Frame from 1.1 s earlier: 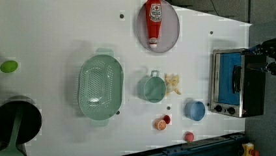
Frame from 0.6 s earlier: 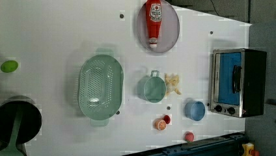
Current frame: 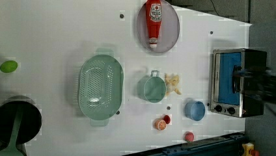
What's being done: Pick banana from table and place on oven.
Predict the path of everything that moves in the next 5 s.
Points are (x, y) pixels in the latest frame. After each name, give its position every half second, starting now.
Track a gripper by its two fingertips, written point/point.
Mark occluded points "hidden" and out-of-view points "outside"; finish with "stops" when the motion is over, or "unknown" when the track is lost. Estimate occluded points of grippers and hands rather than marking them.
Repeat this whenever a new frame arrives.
peeled yellow toy banana: (172, 84) (172, 84) (172, 84) (171, 83) (170, 82) (187, 82) (222, 80) (261, 76) (266, 80) (262, 81) (260, 78)
black two-finger gripper: (233, 74)/(241, 92) (184, 81)/(196, 94) (171, 83)/(183, 95) (166, 82)/(174, 91) (165, 81)/(171, 87) (182, 81)/(188, 88) (220, 78)/(225, 85) (262, 74)/(267, 81) (265, 78)/(271, 84) (262, 79)/(270, 87) (263, 74)/(272, 87)

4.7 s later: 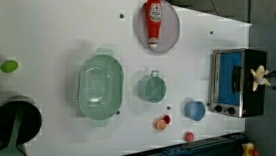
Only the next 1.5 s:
black two-finger gripper: (263, 76)/(272, 87) (263, 73)/(272, 86) outside (251, 82)/(263, 102)

